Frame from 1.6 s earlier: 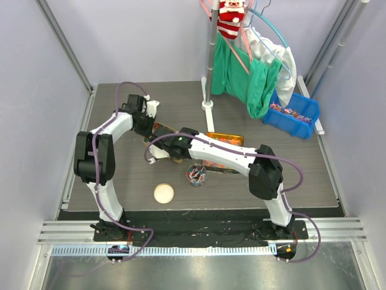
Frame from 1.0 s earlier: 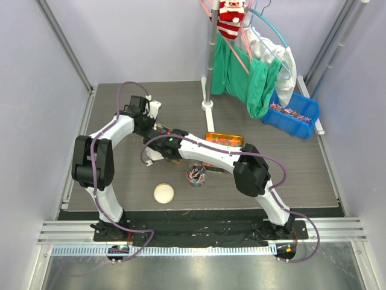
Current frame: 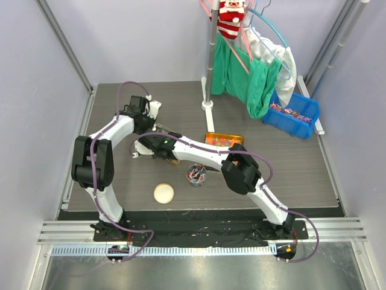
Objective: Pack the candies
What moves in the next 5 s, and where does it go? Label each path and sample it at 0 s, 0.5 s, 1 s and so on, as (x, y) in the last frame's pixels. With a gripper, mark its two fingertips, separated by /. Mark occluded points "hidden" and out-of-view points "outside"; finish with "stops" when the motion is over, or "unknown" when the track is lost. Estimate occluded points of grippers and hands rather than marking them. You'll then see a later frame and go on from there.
robot's left gripper: (149, 135)/(150, 135) (152, 134)/(152, 135) (151, 134)/(152, 135) (148, 134)/(148, 134) (147, 136)/(147, 136) (141, 137)/(142, 137) (139, 136)/(142, 137) (137, 136)/(144, 137) (136, 136)/(145, 137) (134, 135)/(148, 138) (134, 135)/(149, 138)
robot's right gripper: (172, 145)/(172, 144) (180, 143)/(180, 142) (185, 142)/(185, 141) (203, 146)/(204, 144) (226, 162)/(226, 161) (226, 170)/(225, 169) (226, 169)/(225, 168) (230, 167)/(230, 166) (229, 164)/(229, 163) (211, 169)/(210, 168) (213, 180)/(213, 178)

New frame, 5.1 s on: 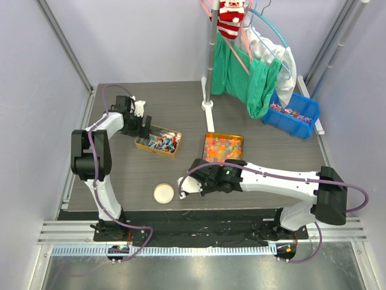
robot's left gripper: (134, 135)/(149, 138) (134, 135)/(149, 138) (134, 135)/(149, 138) (133, 136)/(150, 139) (132, 129)/(149, 134) (145, 134)/(157, 146) (151, 160)/(156, 179) (156, 186)/(154, 208) (158, 193)/(157, 202) (167, 194)/(166, 194) (172, 178)/(172, 179)
robot's right gripper: (213, 179)/(213, 177) (211, 171)/(211, 170) (213, 167)/(213, 166) (226, 146)/(226, 145) (264, 142)/(264, 141) (276, 161)/(277, 160) (273, 163)/(274, 161) (270, 165)/(275, 161) (270, 162)/(276, 157) (271, 158)/(277, 153) (262, 148)/(276, 135)

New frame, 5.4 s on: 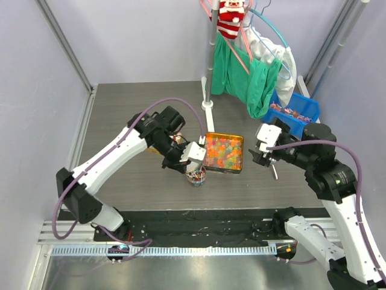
robot's left gripper: (185, 173)/(185, 173) (189, 173)/(189, 173) (186, 170)/(186, 170) (187, 170)/(187, 171) (187, 170)/(187, 171) (188, 170)/(188, 170) (188, 169)/(188, 169) (187, 160)/(183, 173) (172, 157)/(169, 178) (176, 150)/(175, 173) (180, 155)/(178, 175)
robot's right gripper: (249, 148)/(259, 125) (234, 166)/(237, 144) (217, 162)/(217, 141) (215, 167)/(212, 148) (217, 168)/(212, 151) (204, 175)/(199, 160) (193, 171)/(191, 163) (192, 166)/(191, 164) (199, 166)/(198, 163) (196, 170)/(196, 167) (187, 164)/(186, 162)

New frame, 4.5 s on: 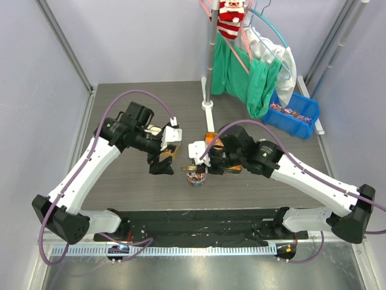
round gold jar lid: (192, 169) (187, 163) (184, 159) (185, 158) (188, 158) (191, 156) (191, 147) stops
robot's left gripper: (175, 150)/(174, 173) (180, 154)/(178, 175) (180, 164)/(179, 170) (179, 165)/(179, 168) (180, 164)/(180, 167) (191, 154)/(191, 156) (194, 149)/(194, 149) stops
robot's right gripper: (197, 170)/(196, 167) (187, 164)/(187, 162) (186, 161)/(185, 159) (186, 160)/(185, 158) (190, 159)/(191, 143) (202, 160)/(206, 138) (194, 161)/(198, 137) stops

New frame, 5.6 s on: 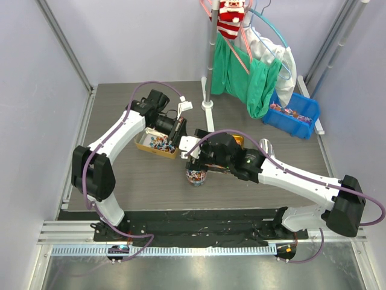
round gold jar lid: (189, 147) hidden (197, 156) (198, 160) (197, 162) (197, 163) (197, 163) (197, 163) (197, 163) (197, 163) (199, 165)
robot's left gripper: (193, 150)/(194, 151) (186, 143)/(190, 149) (171, 154)/(178, 167) (184, 165)/(186, 185) (189, 168)/(190, 189) (185, 163)/(190, 184) (183, 157)/(190, 178) (182, 160)/(190, 180) (185, 160)/(192, 179) (190, 167)/(196, 186) (195, 169)/(199, 186)
robot's right gripper: (192, 159)/(197, 138) (192, 160)/(197, 139) (199, 164)/(203, 143) (201, 167)/(204, 146) (201, 170)/(204, 150) (201, 172)/(204, 152) (201, 171)/(204, 151) (202, 171)/(204, 151) (202, 171)/(204, 151) (202, 171)/(205, 151) (206, 174)/(207, 154)

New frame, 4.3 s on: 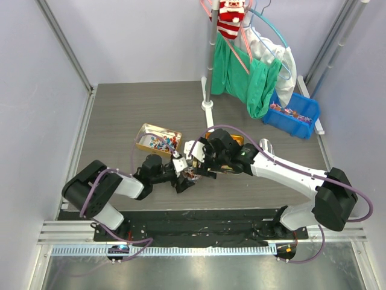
square tin of gummy candies: (223, 153) (223, 153) (223, 153) (231, 148) stops
clear jar of candies: (192, 172) (197, 176) (202, 181) (206, 171) (204, 177) (203, 182) (203, 180) stops
round gold jar lid: (197, 163) (199, 164) (201, 166) (207, 162) (204, 166) (204, 171) (205, 174) stops
robot's left gripper: (188, 164)/(195, 183) (193, 167)/(198, 184) (200, 178)/(201, 196) (209, 163)/(214, 179) (202, 170)/(204, 187) (202, 177)/(202, 195) (203, 173)/(203, 190) (202, 170)/(204, 188) stops
robot's right gripper: (202, 171)/(205, 151) (203, 172)/(206, 152) (207, 177)/(208, 157) (211, 169)/(213, 150) (210, 169)/(212, 150) (208, 182)/(207, 163) (208, 183)/(208, 165) (205, 182)/(206, 165) stops

